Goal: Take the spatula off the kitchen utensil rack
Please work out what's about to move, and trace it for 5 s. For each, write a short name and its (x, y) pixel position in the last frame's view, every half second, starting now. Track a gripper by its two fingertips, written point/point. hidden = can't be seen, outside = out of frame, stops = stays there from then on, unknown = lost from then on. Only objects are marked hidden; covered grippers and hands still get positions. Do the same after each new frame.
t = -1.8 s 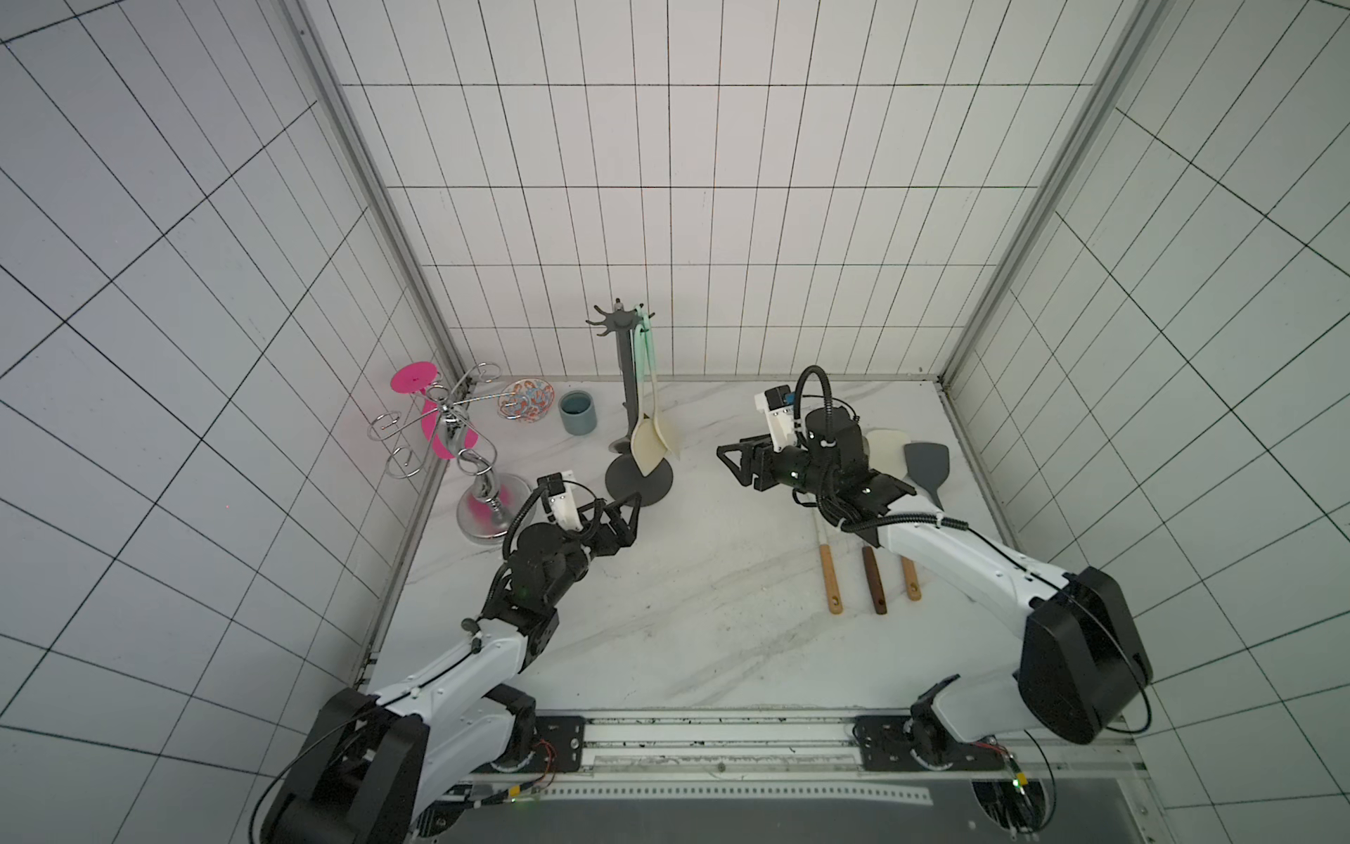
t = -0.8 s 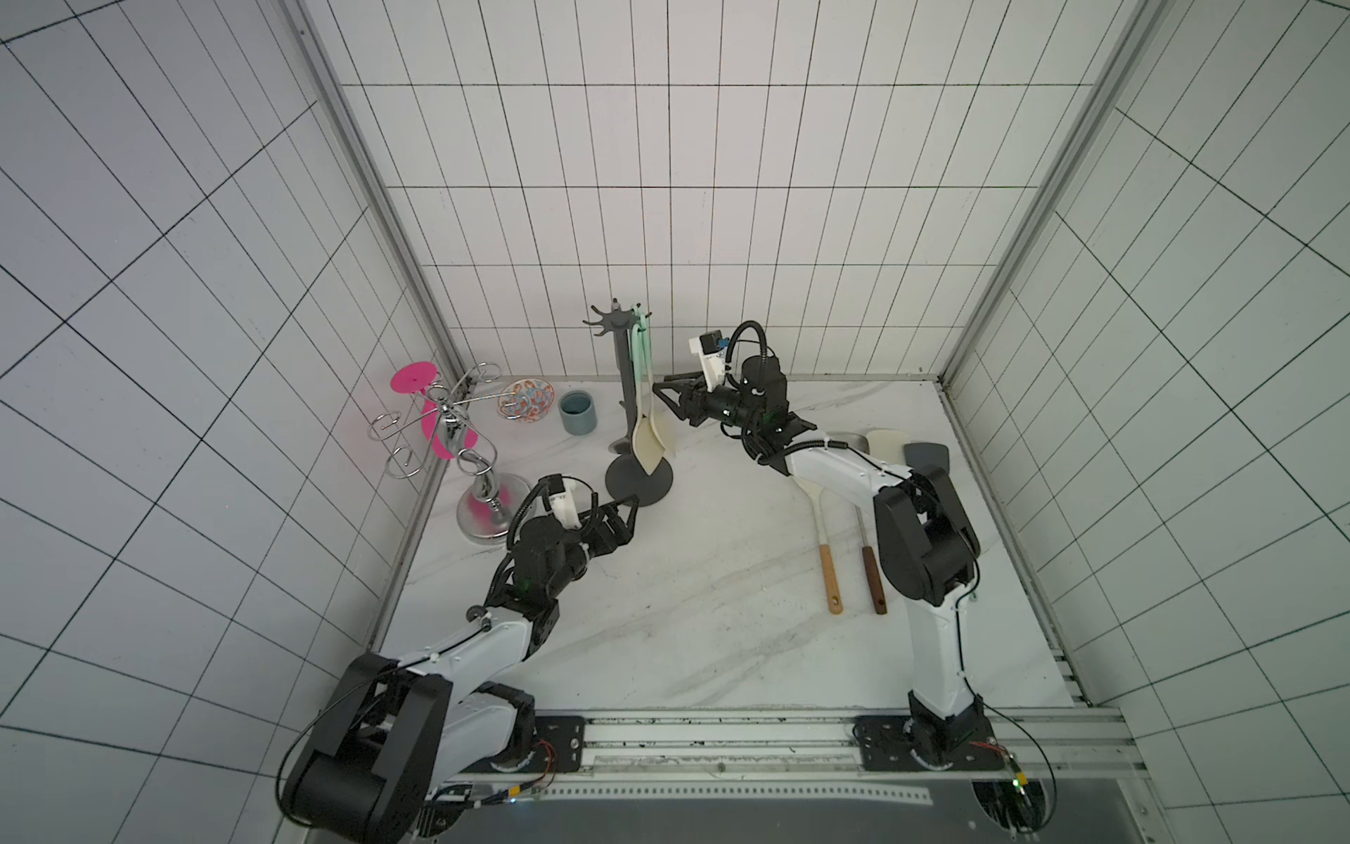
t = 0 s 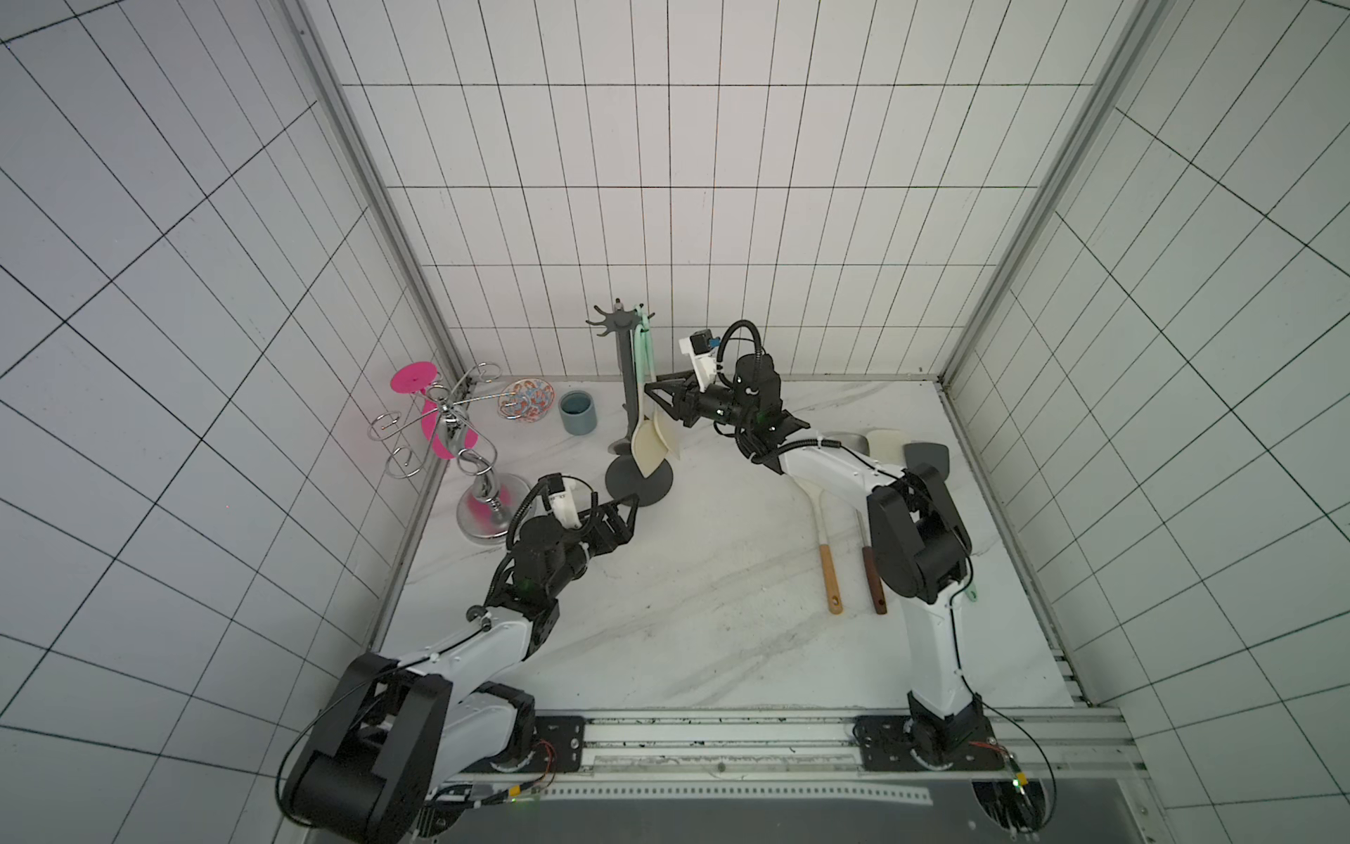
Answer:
cream spatula with mint handle: (654, 401) (650, 397) (680, 370) (721, 403) (759, 446) (778, 459) (785, 471) (759, 483) (730, 504) (730, 513) (724, 517)
robot's left gripper: (604, 508)/(637, 497) (604, 507)/(637, 497) (603, 504)/(636, 494) (604, 506)/(637, 497) (614, 510)/(645, 501) (618, 504)/(648, 496) (612, 492)/(643, 489) (610, 489)/(640, 488) (629, 495)/(651, 490) (646, 494)/(647, 493) (644, 493)/(646, 492)
robot's right gripper: (645, 386)/(653, 379) (646, 383)/(649, 380) (667, 346)/(671, 343) (716, 392)/(721, 390) (750, 435)/(754, 432) (760, 445)/(765, 442) (777, 454)/(782, 451) (754, 487)/(757, 483) (722, 502)/(724, 497) (709, 516)/(710, 511) (710, 521)/(714, 506)

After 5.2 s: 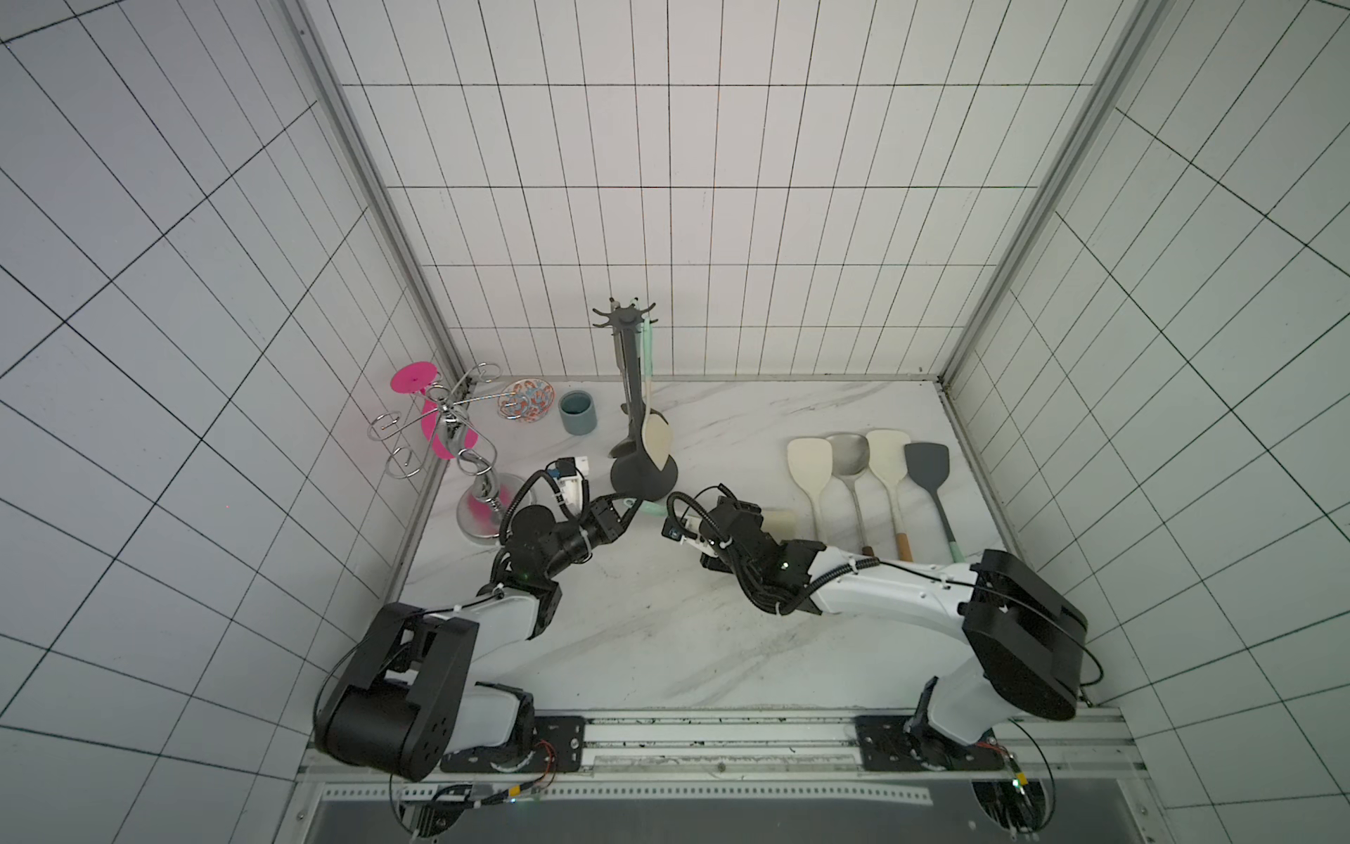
cream spatula with mint handle: (721, 519) (721, 513) (720, 511) (721, 506) (718, 489) (756, 482) (805, 492) (783, 506) (772, 519) stops
robot's left gripper: (642, 493)/(644, 492) (631, 486)/(633, 486) (621, 487)/(623, 487) (627, 490)/(630, 491) (633, 502)/(636, 503) (615, 495)/(643, 498) stops
robot's right gripper: (710, 537)/(723, 499) (704, 530)/(750, 493) (707, 487)/(744, 514) (678, 504)/(691, 534) (687, 486)/(688, 491) (748, 461)/(751, 464) (798, 516)/(804, 516) (780, 528)/(785, 527) (771, 536)/(776, 536) stops

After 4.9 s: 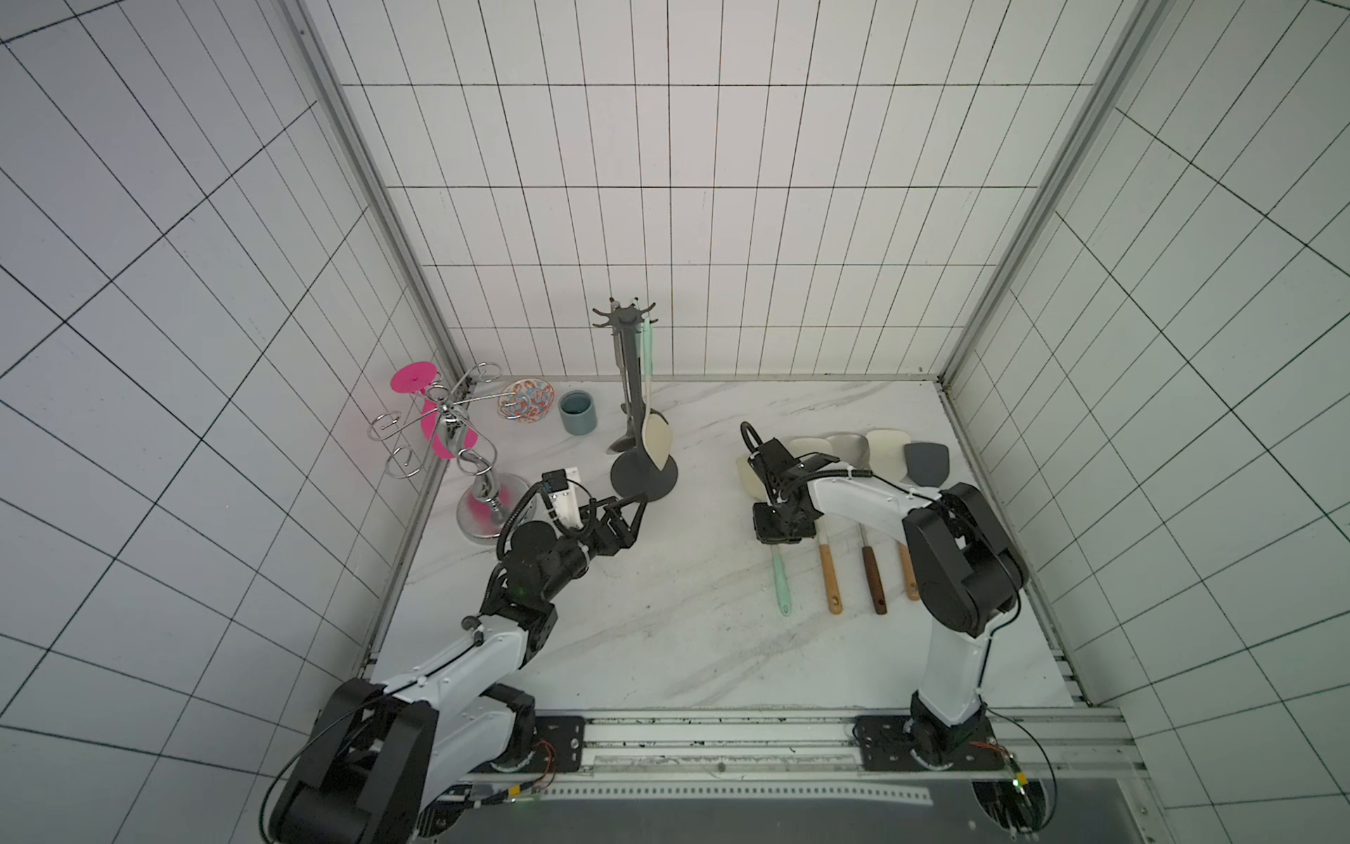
robot's left gripper: (616, 499)/(646, 496) (614, 496)/(644, 494) (591, 486)/(622, 493) (571, 495)/(607, 497) (601, 507)/(636, 498) (608, 510)/(641, 499) (602, 509)/(633, 495) stops
robot's right gripper: (769, 539)/(778, 539) (763, 530)/(784, 529) (766, 500)/(816, 497) (790, 523)/(838, 517) (747, 517)/(782, 506) (694, 447)/(716, 439) (646, 410)/(658, 402) (634, 402)/(645, 394) (640, 391)/(644, 388) (643, 391)/(647, 388) (655, 393)/(660, 391)

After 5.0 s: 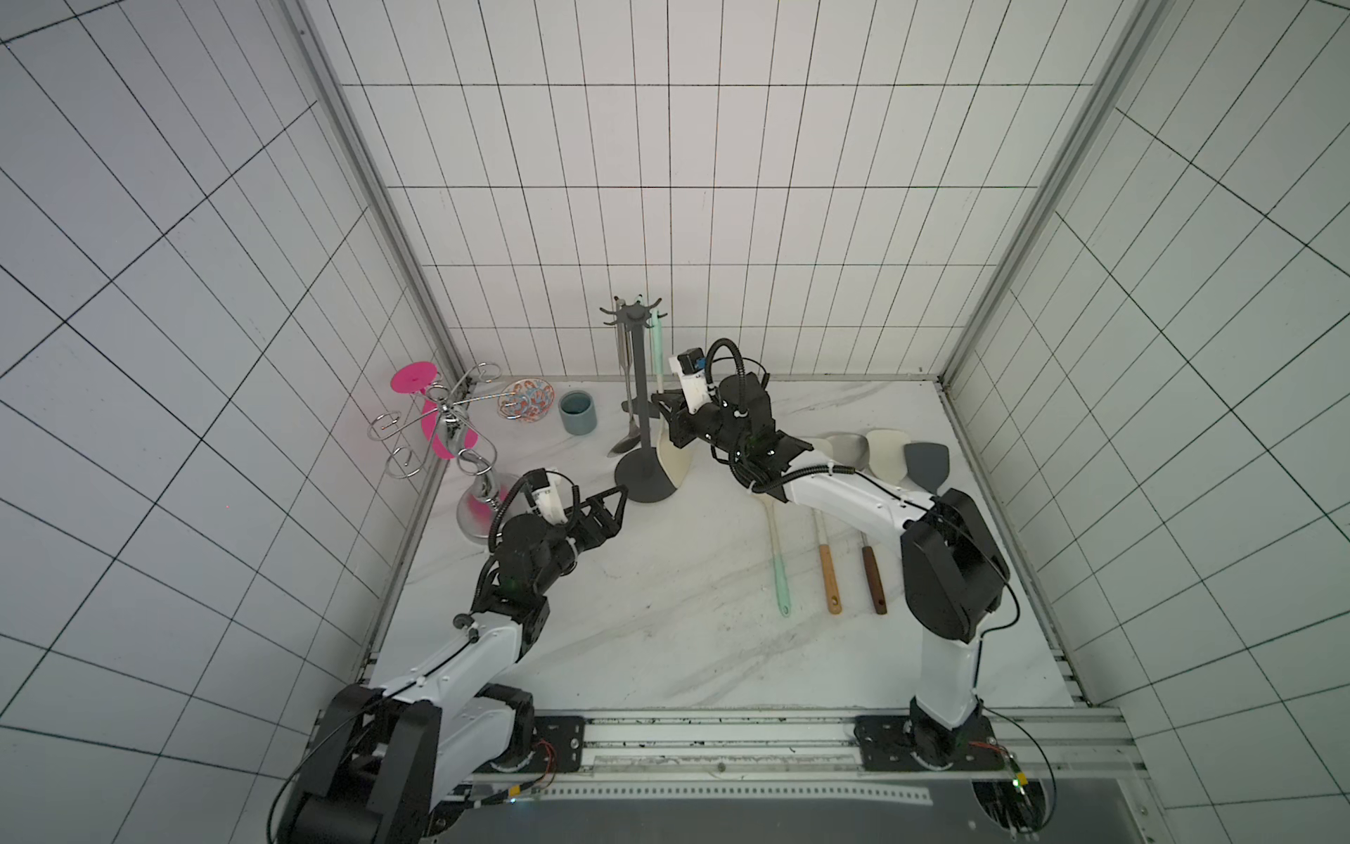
cream spatula with mint handle: (664, 409) (680, 412) (705, 417) (732, 407) (757, 401) (778, 462) (756, 494) (744, 510) stops
dark spatula with mint handle: (639, 369) (654, 369) stops
robot's left gripper: (596, 501)/(625, 488) (596, 501)/(625, 489) (596, 501)/(625, 489) (596, 501)/(625, 489) (596, 500)/(625, 489) (614, 499)/(641, 493) (630, 496)/(655, 495) (664, 498)/(664, 497) stops
robot's right gripper: (655, 393)/(660, 391) (671, 399)/(676, 397) (692, 402)/(696, 400) (722, 397)/(726, 397) (746, 390)/(751, 389) (756, 455)/(760, 451) (734, 504)/(736, 498) (725, 517)/(726, 511) (721, 521)/(738, 487) (724, 510)/(777, 494) (709, 509)/(743, 543)

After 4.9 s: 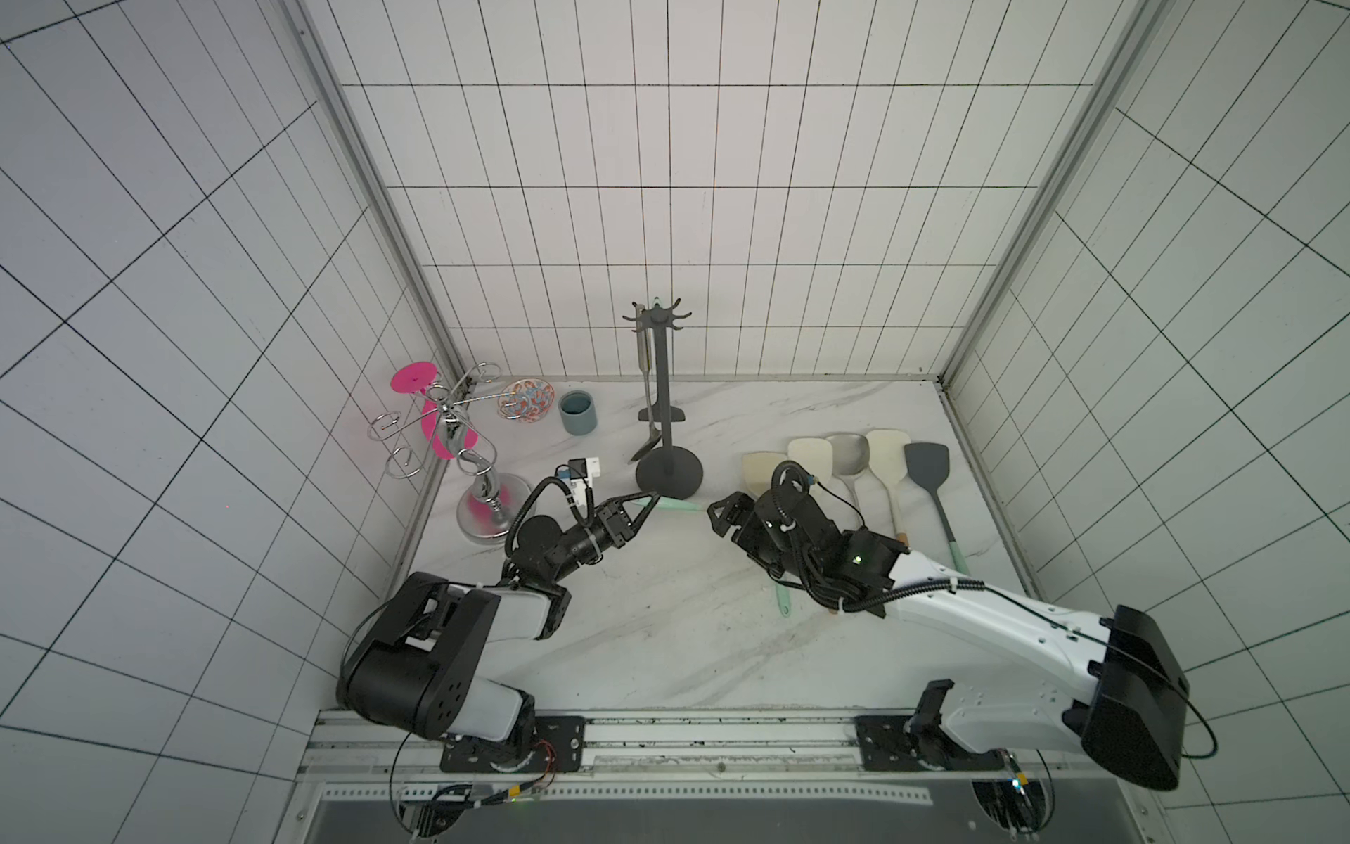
cream spatula with mint handle: (742, 506) (742, 502) (742, 479) (786, 464) (768, 465) (747, 504) (733, 529) (729, 535) stops
robot's left gripper: (657, 494)/(658, 494) (657, 496)/(659, 496) (661, 502)/(663, 503) (642, 497)/(663, 501) (626, 497)/(652, 496) (618, 497)/(645, 493) (616, 496)/(643, 492) (614, 495)/(641, 491) (613, 496)/(639, 492) (612, 496)/(639, 493) (580, 495)/(609, 493)
robot's right gripper: (711, 508)/(749, 539) (705, 490)/(722, 529) (709, 487)/(711, 492) (755, 483)/(759, 486) (752, 492)/(757, 492) (743, 552)/(748, 551) (729, 546)/(734, 546) (727, 551)/(732, 551) (720, 556)/(729, 556) (711, 558)/(731, 557) (682, 520)/(713, 513)

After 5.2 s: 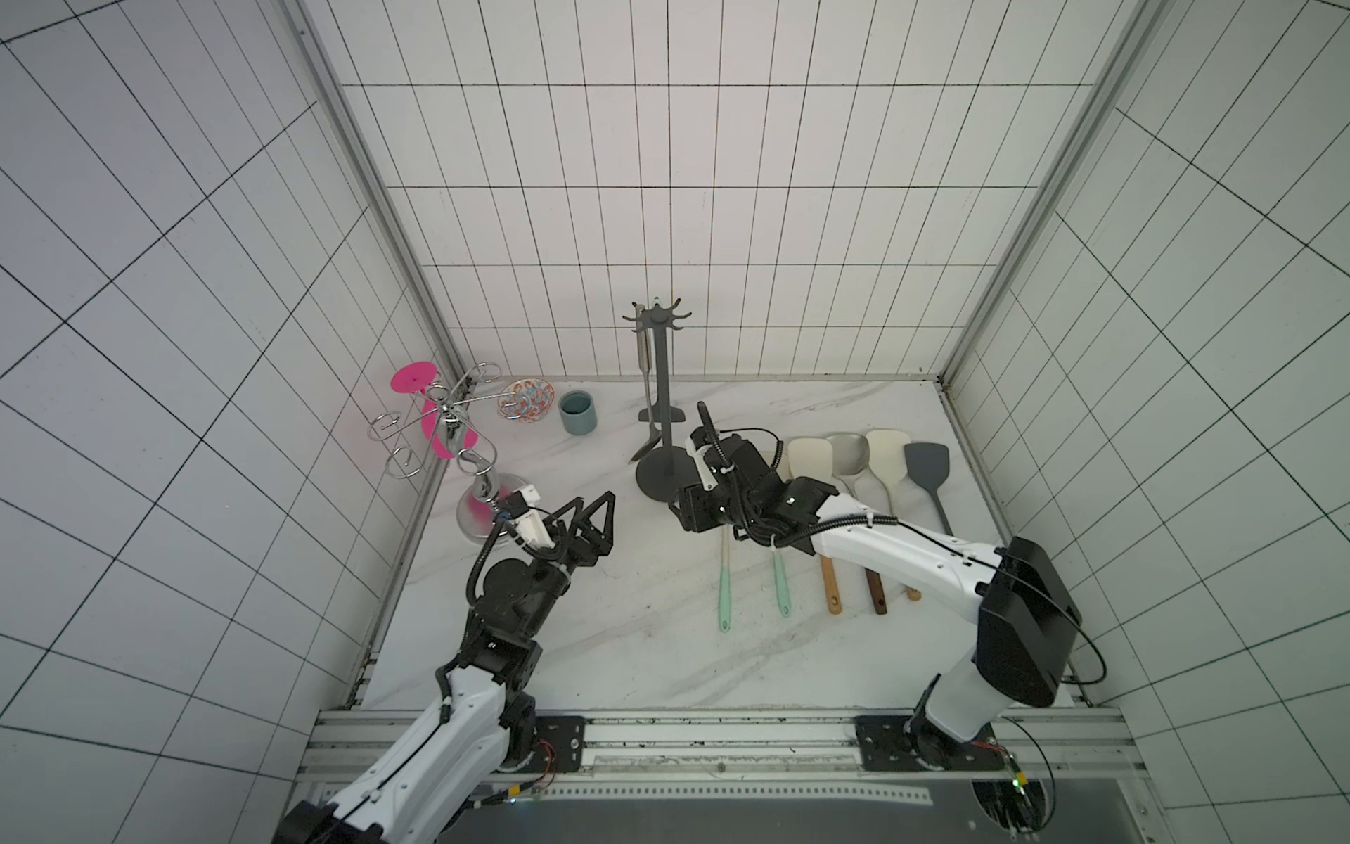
dark grey utensil rack: (664, 403) (664, 403) (664, 403) (673, 397) (692, 382) (700, 371) stops
steel spatula with brown handle: (645, 397) (645, 397) (645, 397) (653, 395) (674, 390) (689, 390) (688, 390) (688, 390) (688, 390) (688, 390) (675, 392)
robot's right gripper: (671, 502)/(698, 494) (663, 461)/(683, 455) (657, 457)/(677, 449) (671, 439)/(690, 430) (696, 425)/(715, 417) (712, 412)/(734, 405) (716, 381)/(738, 373) (694, 385)/(711, 376) (679, 384)/(694, 376) (680, 379)/(690, 375) (676, 379)/(679, 377)

